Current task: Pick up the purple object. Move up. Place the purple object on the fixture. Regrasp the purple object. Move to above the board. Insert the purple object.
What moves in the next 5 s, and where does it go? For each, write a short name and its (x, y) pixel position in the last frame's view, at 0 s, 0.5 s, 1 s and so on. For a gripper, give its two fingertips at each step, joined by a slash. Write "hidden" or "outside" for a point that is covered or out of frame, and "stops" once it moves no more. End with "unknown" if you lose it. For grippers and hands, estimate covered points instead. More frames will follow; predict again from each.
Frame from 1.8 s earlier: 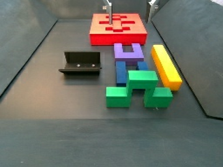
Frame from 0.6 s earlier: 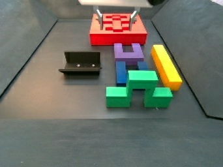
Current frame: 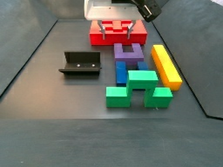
purple U-shaped block: (129, 54) (129, 54) (129, 54) (128, 54) (128, 53) (128, 52) (128, 51) (130, 46) (131, 40) (126, 37) (115, 37)
gripper: (104, 37)/(126, 37) (104, 42)/(126, 42) (101, 48)/(122, 48) (103, 50)/(123, 50) (109, 50)/(122, 50) (111, 47)/(120, 47) (112, 47)/(121, 47) (112, 46)/(121, 46) (112, 35)/(122, 35) (107, 33)/(117, 33) (96, 31)/(107, 31)

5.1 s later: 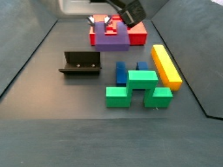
purple U-shaped block: (112, 37) (101, 34) (90, 32) (84, 40) (81, 44) (78, 49) (77, 51) (79, 53) stops
gripper: (93, 30)/(104, 30) (81, 21)/(93, 22) (72, 19)/(85, 20) (66, 26)/(78, 27) (63, 33)/(75, 33) (60, 36)/(72, 37) (59, 37)/(71, 39) (61, 41)/(73, 42) (55, 41)/(81, 43) (53, 30)/(79, 34) (44, 8)/(72, 13)

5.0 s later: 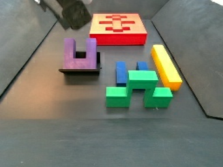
purple U-shaped block: (80, 54) (80, 54) (80, 54) (80, 54) (80, 54) (80, 54) (80, 54) (80, 54) (80, 54) (77, 53) (77, 51)
gripper: (44, 8)/(72, 13) (43, 7)/(70, 12) (36, 7)/(65, 12) (31, 8)/(61, 13) (29, 6)/(60, 12) (37, 5)/(67, 8) (50, 22)/(76, 21) (48, 37)/(74, 36) (52, 48)/(77, 46) (60, 49)/(71, 48) (60, 46)/(71, 45)

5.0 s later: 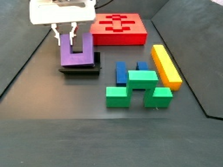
purple U-shaped block: (77, 51) (76, 50) (76, 50) hidden hidden hidden hidden hidden hidden hidden (113, 1)
gripper: (60, 46)/(71, 45) (59, 45)/(70, 45) (59, 42)/(70, 41) outside outside outside outside outside outside outside outside

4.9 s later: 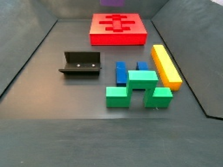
purple U-shaped block: (112, 1) (116, 3) (118, 4) (116, 5) (116, 6) (117, 8) (117, 9) (117, 9) (117, 9) (117, 11) (116, 15)
gripper: outside outside outside outside outside outside/(112, 0) (105, 1)/(112, 1) (105, 1)/(112, 1) (104, 1)/(112, 2) (104, 5)/(112, 5) (104, 12)/(112, 12)

